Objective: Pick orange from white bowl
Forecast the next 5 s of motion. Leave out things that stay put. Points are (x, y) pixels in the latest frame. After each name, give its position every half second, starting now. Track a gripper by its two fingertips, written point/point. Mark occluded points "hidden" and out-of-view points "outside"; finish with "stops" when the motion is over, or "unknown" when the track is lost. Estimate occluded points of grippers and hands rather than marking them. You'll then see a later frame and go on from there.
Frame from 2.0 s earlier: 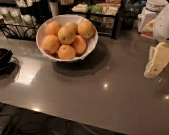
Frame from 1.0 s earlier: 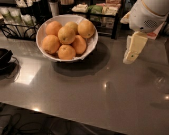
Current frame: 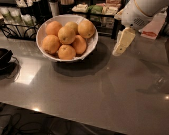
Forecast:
robot gripper: (115, 54)/(115, 17) (111, 52)/(112, 16) (104, 50)/(107, 15) (95, 46)/(99, 13) (91, 43)/(94, 13) (90, 42)/(93, 15) (90, 41)/(92, 16) (89, 40)/(91, 17) (87, 38)/(90, 15) (86, 37)/(87, 15) (86, 37)/(87, 15)

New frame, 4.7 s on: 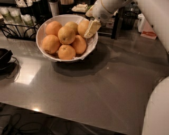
yellowish orange: (86, 29) (86, 29) (86, 29) (86, 29) (85, 27) (85, 26) (85, 27) stops
robot gripper: (86, 37)/(87, 14) (86, 37)/(87, 16) (86, 38)/(87, 17) (86, 39)/(87, 18) (86, 36)/(86, 18) (87, 29)/(86, 18) (88, 16)/(87, 14) (87, 16)/(86, 14) (87, 16)/(86, 14) (87, 22)/(86, 16) (88, 25)/(87, 11)

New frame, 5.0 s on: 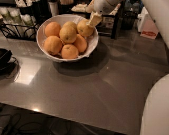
robot gripper: (88, 25)/(87, 11) (89, 29)/(89, 1) (90, 23)/(89, 0) (88, 21)/(88, 0) (88, 25)/(86, 2) (87, 26)/(86, 6) (86, 27)/(85, 10) (87, 31)/(85, 10) (87, 34)/(86, 11) (86, 34)/(85, 12) (85, 36)/(83, 18)

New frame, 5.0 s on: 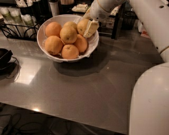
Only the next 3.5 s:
yellowish orange: (85, 27) (85, 27) (85, 27) (85, 27) (83, 26) (86, 22) (85, 20) (85, 18)
robot gripper: (85, 36)/(83, 18) (85, 36)/(84, 19) (84, 37)/(84, 20) (84, 36)/(83, 19) (83, 35)/(81, 18) (86, 32)/(82, 14) (86, 30)/(81, 12) (86, 30)/(80, 11)

